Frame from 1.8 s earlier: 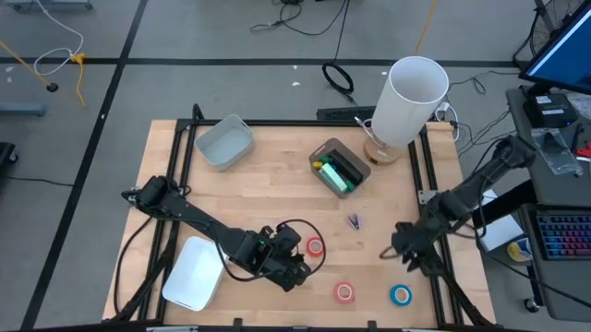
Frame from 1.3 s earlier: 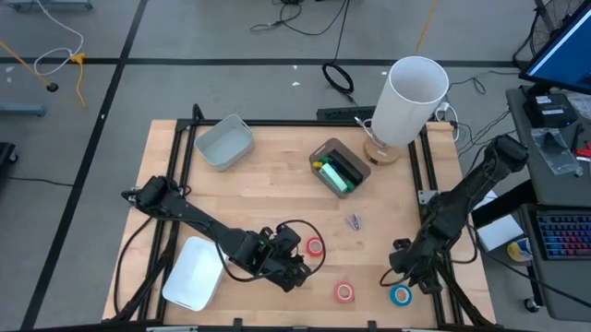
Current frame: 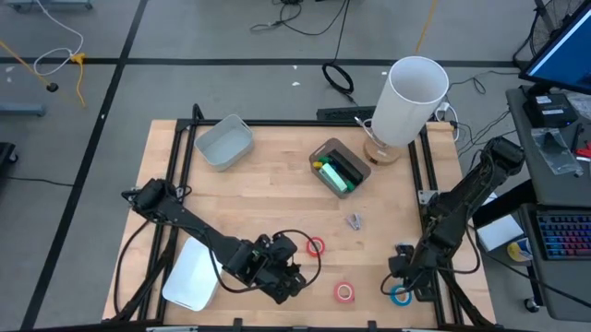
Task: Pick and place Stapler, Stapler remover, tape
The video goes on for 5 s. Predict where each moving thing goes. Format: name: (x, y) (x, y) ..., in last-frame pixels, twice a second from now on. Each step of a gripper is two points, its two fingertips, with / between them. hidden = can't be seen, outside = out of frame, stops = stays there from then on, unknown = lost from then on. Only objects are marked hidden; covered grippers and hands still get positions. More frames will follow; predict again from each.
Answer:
light blue tape roll: (400, 295) (400, 295) (399, 294) (398, 293) (385, 283) (354, 245) (333, 203) (329, 191) (329, 185) (324, 184) (300, 187)
robot's left gripper: (293, 256)/(301, 266) (293, 255)/(302, 265) (293, 255)/(302, 265) (293, 256)/(301, 266) (298, 256)/(306, 266) (315, 231)/(322, 242) (311, 201)/(315, 212) (319, 187)/(322, 197) (325, 184)/(327, 195) (331, 187)/(334, 198) (310, 200)/(311, 202)
robot's right gripper: (408, 292)/(406, 288) (407, 292)/(404, 282) (404, 297)/(400, 285) (399, 292)/(395, 282) (388, 283)/(388, 281) (346, 236)/(346, 234) (331, 190)/(331, 188) (327, 184)/(327, 182) (327, 177)/(327, 175) (322, 177)/(322, 176) (320, 182)/(321, 175)

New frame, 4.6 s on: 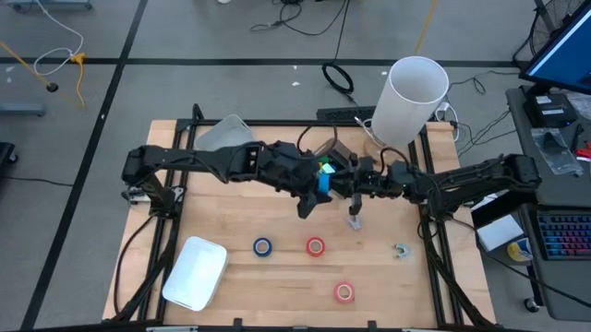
light blue tape roll: (323, 184) (295, 188) hidden hidden hidden (235, 135) hidden hidden (237, 136) stops
robot's left gripper: (330, 189)/(333, 199) (296, 198)/(297, 200) (241, 144)/(242, 146) (232, 140)/(233, 141) (235, 136)/(237, 137) (237, 136)/(243, 138) (240, 136)/(249, 139) (251, 190)/(256, 198) (253, 221)/(259, 228) (251, 230)/(258, 239) (251, 232)/(259, 243)
robot's right gripper: (322, 178)/(322, 176) (320, 191)/(321, 182) (321, 199)/(321, 189) (321, 193)/(322, 184) (321, 188)/(322, 179) (321, 188)/(322, 179) (321, 188)/(322, 179) (322, 196)/(322, 186) (323, 201)/(322, 191) stops

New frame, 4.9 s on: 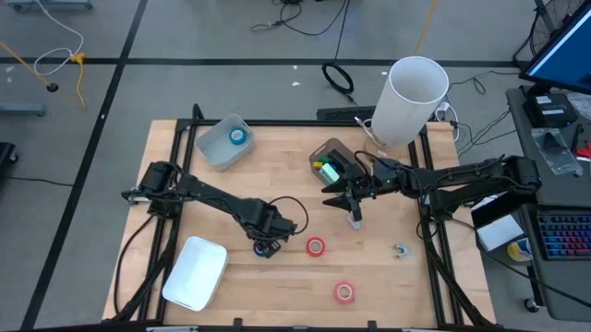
dark blue tape roll: (261, 248) hidden hidden hidden hidden hidden (221, 139) (223, 145) stops
robot's left gripper: (251, 231)/(259, 242) (254, 237)/(257, 242) (240, 181)/(242, 183) (215, 116)/(217, 117) (218, 129)/(220, 130) (212, 138)/(214, 140) (212, 137)/(216, 140) (212, 135)/(217, 138) (241, 140)/(245, 143) (268, 170)/(271, 174) (283, 208)/(285, 212)
robot's right gripper: (323, 201)/(322, 191) (323, 201)/(322, 191) (323, 199)/(322, 189) (322, 194)/(322, 184) (322, 193)/(322, 184) (322, 193)/(322, 184) (322, 193)/(322, 184) (322, 193)/(322, 184) (323, 196)/(322, 187) (328, 215)/(324, 205) (333, 226)/(330, 217)

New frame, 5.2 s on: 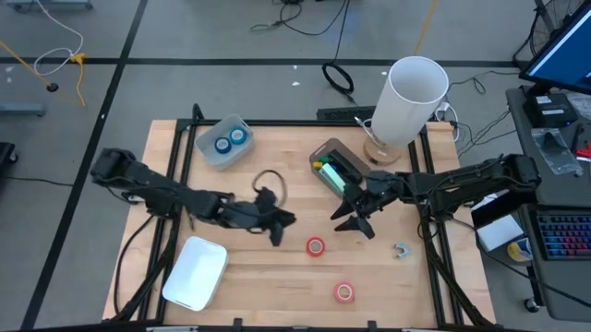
red tape roll: (315, 246) (315, 246) (315, 246) (316, 247) (317, 248) (317, 248) (313, 245) (307, 227) hidden hidden (237, 136)
robot's left gripper: (295, 216)/(297, 220) (312, 227)/(315, 231) (310, 235)/(314, 238) (309, 236)/(313, 239) (310, 240)/(314, 243) (310, 238)/(316, 243) (297, 240)/(304, 244) (293, 210)/(295, 212) (224, 140)/(226, 141) (225, 126)/(227, 127) (229, 130)/(231, 131)

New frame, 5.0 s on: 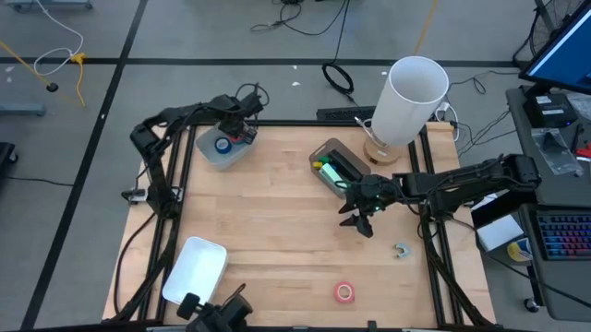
pink tape roll: (344, 292) (344, 292) (344, 292) (344, 292) (344, 292) (344, 292) (344, 292) (344, 292) (344, 292) (341, 277) (308, 229)
robot's left gripper: (229, 130)/(231, 131) (235, 134)/(238, 136) (228, 126)/(238, 131) (252, 147)/(260, 153) (271, 181)/(278, 188) (266, 211)/(272, 217) (264, 213)/(270, 219) (266, 216)/(271, 223) (266, 217)/(271, 223) (270, 223)/(274, 230) (282, 224)/(283, 232)
robot's right gripper: (340, 224)/(339, 214) (338, 218)/(338, 208) (338, 218)/(338, 208) (346, 239)/(344, 230) (369, 277)/(363, 267) (362, 280)/(360, 270) (341, 286)/(341, 275) (348, 287)/(348, 276) (344, 287)/(346, 275) (344, 275)/(345, 273) (307, 225)/(307, 223)

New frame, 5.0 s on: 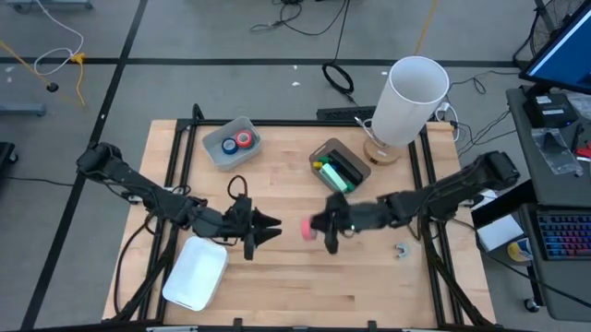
pink tape roll: (308, 229) (300, 202) (295, 200) (286, 194) (264, 176) (250, 164) hidden hidden (227, 161) stops
robot's left gripper: (282, 224)/(283, 232) (289, 207)/(290, 215) (292, 203)/(292, 211) (294, 197)/(294, 204) (289, 198)/(289, 200) (235, 154)/(237, 155) (230, 154)/(232, 155) (229, 160)/(231, 161) (229, 153)/(237, 157) (266, 150)/(273, 156) (294, 174)/(300, 182)
robot's right gripper: (307, 225)/(307, 223) (298, 196)/(299, 195) (296, 191)/(297, 190) (289, 192)/(290, 191) (289, 199)/(291, 191) (292, 201)/(295, 190) (292, 188)/(295, 178) (292, 182)/(296, 173) (292, 182)/(296, 173) (322, 209)/(325, 199) (366, 219)/(371, 209)

